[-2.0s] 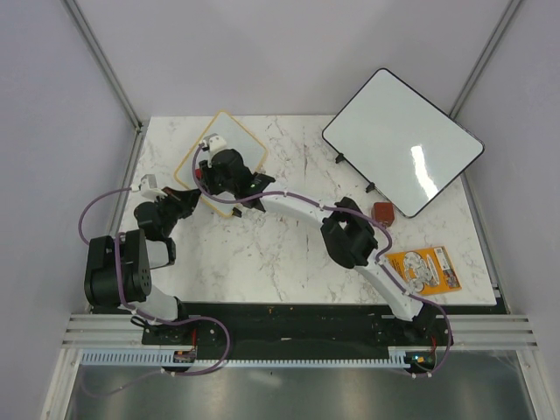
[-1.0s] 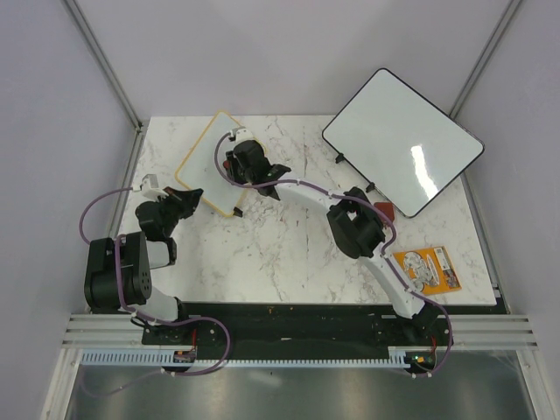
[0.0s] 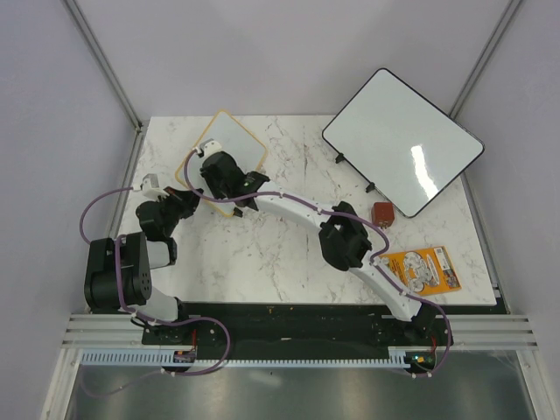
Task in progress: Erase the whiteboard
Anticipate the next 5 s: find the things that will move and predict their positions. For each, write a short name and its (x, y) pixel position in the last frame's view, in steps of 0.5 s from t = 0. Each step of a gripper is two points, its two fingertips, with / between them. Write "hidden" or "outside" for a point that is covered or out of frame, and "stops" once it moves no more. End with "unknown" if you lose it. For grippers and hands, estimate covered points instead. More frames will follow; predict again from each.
red eraser: hidden hidden hidden hidden hidden (206, 177) (234, 161) (245, 169) (248, 182) (248, 177) (249, 158)
robot's right gripper: (212, 189)/(221, 183) (212, 178)/(221, 174) (210, 181)/(219, 176) (213, 179)/(222, 174) (217, 179)/(226, 174) (206, 188)/(215, 183) (234, 163)/(243, 163) (240, 174)/(248, 175) (244, 186)/(252, 186) (244, 178)/(252, 180) (246, 160)/(253, 162)

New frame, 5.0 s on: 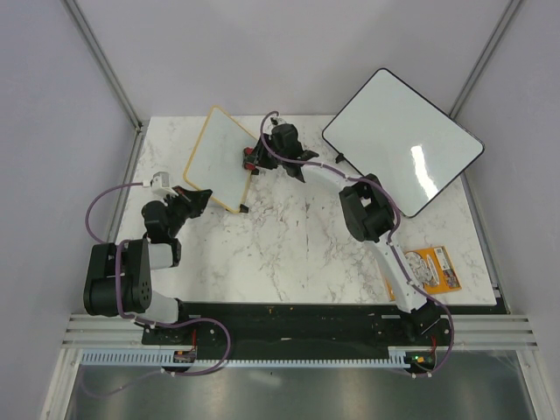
small yellow-framed whiteboard: (222, 160) (222, 160) (219, 160) (216, 163) (214, 169) (214, 174) (212, 174) (209, 174) (209, 174) stops
red eraser: (249, 158) (248, 156) (234, 158) (218, 164) (219, 169) (234, 171) (219, 171) (187, 180) (206, 162) (222, 158) (239, 179)
robot's left gripper: (210, 191)/(210, 191) (210, 191)/(210, 191) (210, 191)/(210, 191) (209, 194)/(209, 194) (210, 205)/(210, 205) (211, 210)/(211, 210) (212, 210)/(212, 210) (211, 211)/(211, 211) (212, 211)/(212, 211) (219, 215)/(219, 215) (219, 216)/(219, 216)
robot's right gripper: (246, 160)/(253, 162) (243, 160)/(250, 161) (229, 162)/(236, 163) (214, 168)/(221, 168) (215, 175)/(221, 174) (231, 175)/(237, 175) (218, 175)/(224, 175) (182, 189)/(189, 187) (205, 165)/(211, 166) (216, 161)/(222, 163) (234, 180)/(242, 181)

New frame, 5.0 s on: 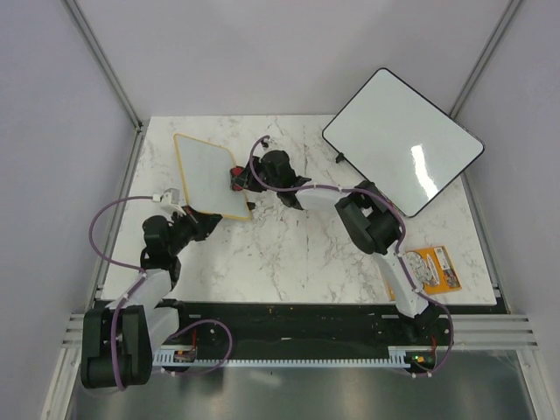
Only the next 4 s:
small yellow-framed whiteboard: (211, 178) (211, 179) (207, 180) (202, 181) (196, 184) stops
red eraser: (237, 178) (260, 186) (254, 202) (243, 216) (230, 225) (222, 227) (245, 205) (285, 186) (281, 193)
robot's left gripper: (219, 216)/(219, 216) (219, 217)/(219, 217) (216, 218)/(217, 218) (206, 225)/(219, 219) (195, 236)/(209, 225) (186, 255)/(198, 239) (177, 220)/(193, 208) (209, 180)/(230, 177) (232, 192)/(257, 191)
robot's right gripper: (233, 181)/(240, 182) (258, 181)/(266, 183) (253, 205)/(262, 204) (240, 219)/(249, 218) (227, 228)/(235, 228) (219, 230)/(227, 229) (238, 214)/(247, 213) (292, 182)/(301, 183) (281, 191)/(309, 190)

